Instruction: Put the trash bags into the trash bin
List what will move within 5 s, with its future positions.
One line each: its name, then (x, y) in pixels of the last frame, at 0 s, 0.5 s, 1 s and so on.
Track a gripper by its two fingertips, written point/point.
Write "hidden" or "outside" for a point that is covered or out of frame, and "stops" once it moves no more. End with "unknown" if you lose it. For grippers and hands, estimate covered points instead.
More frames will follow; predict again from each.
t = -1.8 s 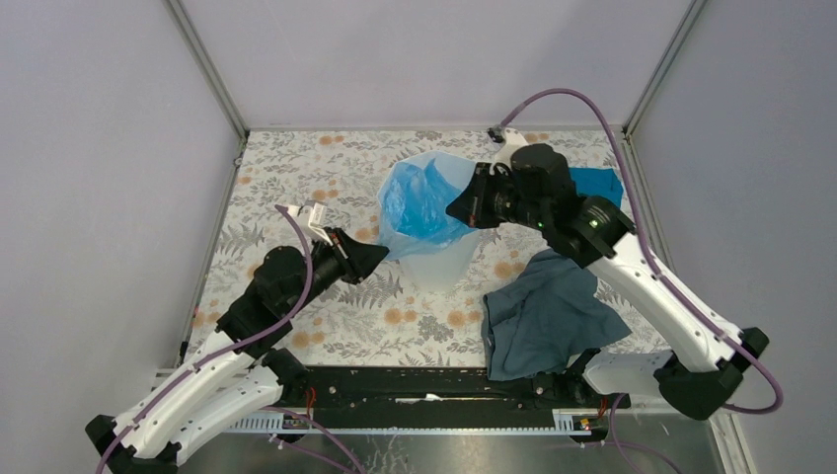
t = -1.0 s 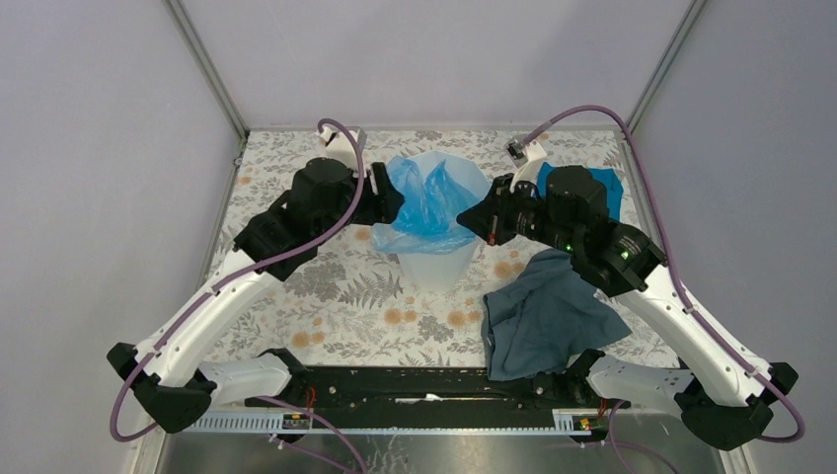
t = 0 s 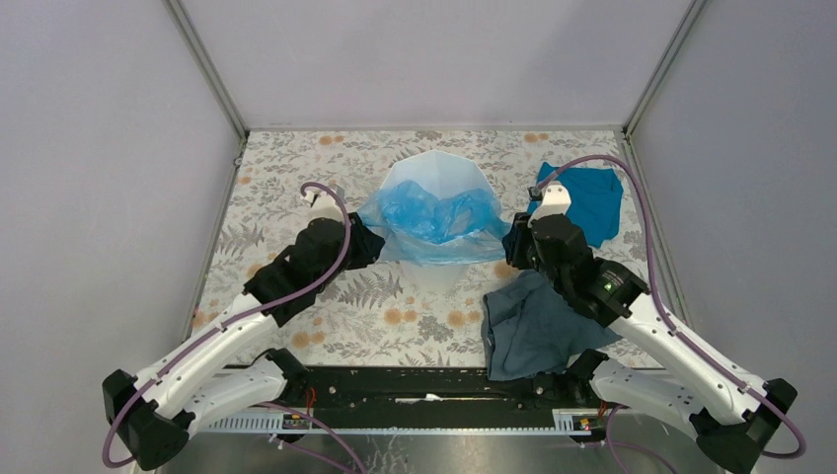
blue plastic trash bag: (432, 225) (428, 227) (436, 228) (438, 220) (438, 206) stops
robot's left gripper: (373, 240)/(382, 239) (335, 242)/(370, 243) (346, 205)/(384, 217) (363, 185)/(366, 186) (357, 165)/(358, 165) (366, 164)/(367, 164) (367, 157)/(367, 157) (375, 170)/(375, 170) (379, 184)/(379, 184) (360, 189)/(376, 182) (350, 216)/(367, 201)
robot's right gripper: (503, 239)/(514, 238) (488, 235)/(525, 214) (454, 212)/(483, 191) (479, 171)/(479, 171) (482, 162)/(500, 157) (462, 162)/(493, 153) (479, 143)/(482, 143) (476, 158)/(481, 158) (480, 160)/(514, 160) (511, 193)/(532, 193) (497, 200)/(508, 201)

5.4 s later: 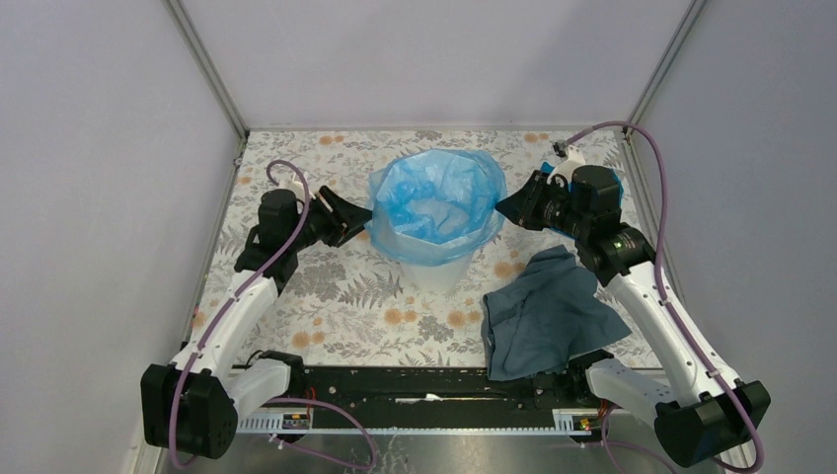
robot's left gripper: (367, 222)/(374, 213) (390, 225)/(390, 225) (386, 244)/(386, 244) (385, 257)/(385, 257) (384, 257)/(385, 257) (385, 257)/(385, 257) (386, 252)/(388, 251) (371, 249)/(385, 242) (365, 239)/(385, 231) stops
robot's right gripper: (497, 204)/(501, 205) (489, 220)/(489, 220) (489, 241)/(489, 241) (490, 249)/(502, 251) (484, 154)/(517, 150) (424, 182)/(458, 175) (425, 193)/(462, 182) (412, 247)/(438, 236) (422, 191)/(448, 183) (420, 209)/(453, 199) (430, 233)/(464, 221)

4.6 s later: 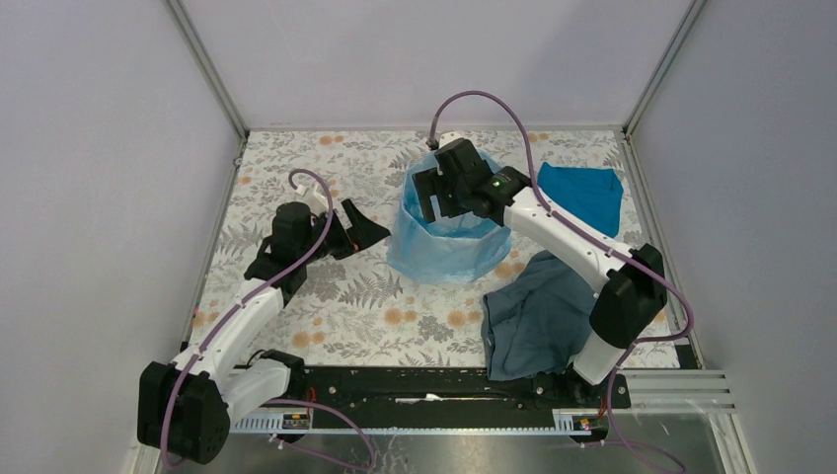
blue plastic trash bag: (451, 219) (450, 216) (452, 211) (450, 212) (450, 211) (447, 206) stops
robot's left gripper: (367, 240)/(388, 230) (367, 242)/(388, 233) (366, 244)/(388, 235) (368, 243)/(390, 234) (369, 244)/(391, 236) (365, 241)/(389, 234) (360, 226)/(385, 221) (358, 238)/(383, 230) (358, 240)/(384, 231) (359, 250)/(384, 242) (342, 235)/(370, 233)
robot's right gripper: (426, 212)/(460, 200) (428, 240)/(462, 229) (424, 238)/(457, 228) (428, 208)/(460, 200) (449, 229)/(452, 228) (443, 246)/(443, 246) (431, 226)/(450, 220) (427, 201)/(458, 189) (490, 199)/(534, 183) (473, 290)/(505, 275) (456, 278)/(483, 257)

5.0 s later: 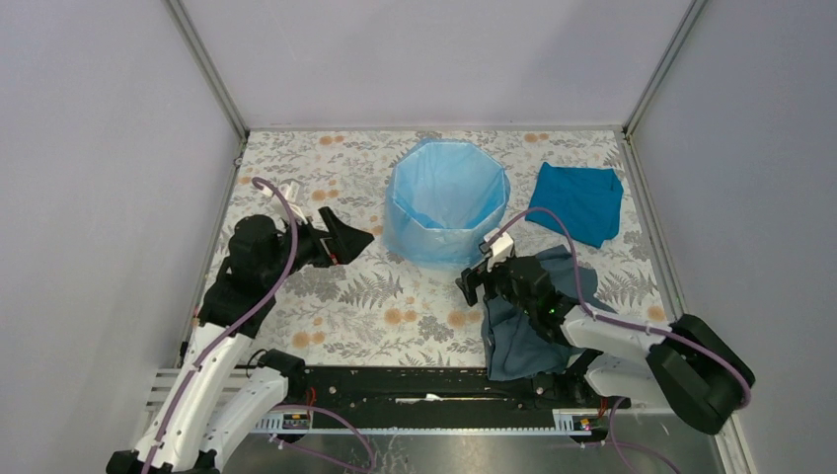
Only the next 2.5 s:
blue plastic trash bag: (447, 204) (391, 174) (321, 140) (303, 130) stops
translucent white trash bin: (449, 210) (393, 181) (323, 149) (306, 139) stops
robot's left gripper: (344, 236)/(371, 234) (310, 217)/(344, 217) (294, 211)/(330, 209) (291, 206)/(328, 202) (271, 181)/(310, 174) (258, 168)/(298, 160)
robot's right gripper: (457, 279)/(485, 259) (413, 244)/(436, 220) (343, 201)/(367, 182) (381, 225)/(411, 211) (480, 194)/(523, 181) (534, 181)/(583, 172)

